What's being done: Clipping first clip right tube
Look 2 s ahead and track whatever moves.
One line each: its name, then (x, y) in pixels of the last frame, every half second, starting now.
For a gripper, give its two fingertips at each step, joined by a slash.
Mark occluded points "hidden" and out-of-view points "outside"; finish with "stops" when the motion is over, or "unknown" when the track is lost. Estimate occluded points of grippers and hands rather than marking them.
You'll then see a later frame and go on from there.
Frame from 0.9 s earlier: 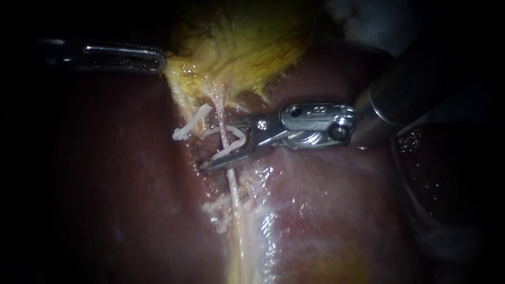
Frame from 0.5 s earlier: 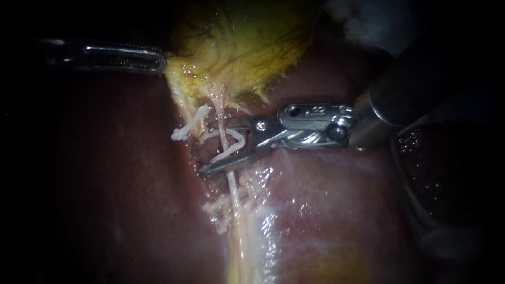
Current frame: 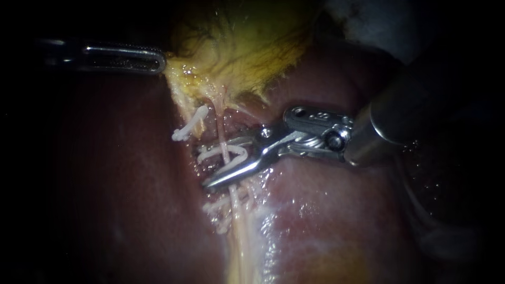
white plastic surgical clip: (223, 160) (223, 194) (226, 217) (225, 221) (219, 218)
right gripper: (203, 186)/(195, 151) (207, 223)/(196, 186) (214, 248)/(200, 207) (209, 248)/(198, 217) (196, 236)/(193, 225)

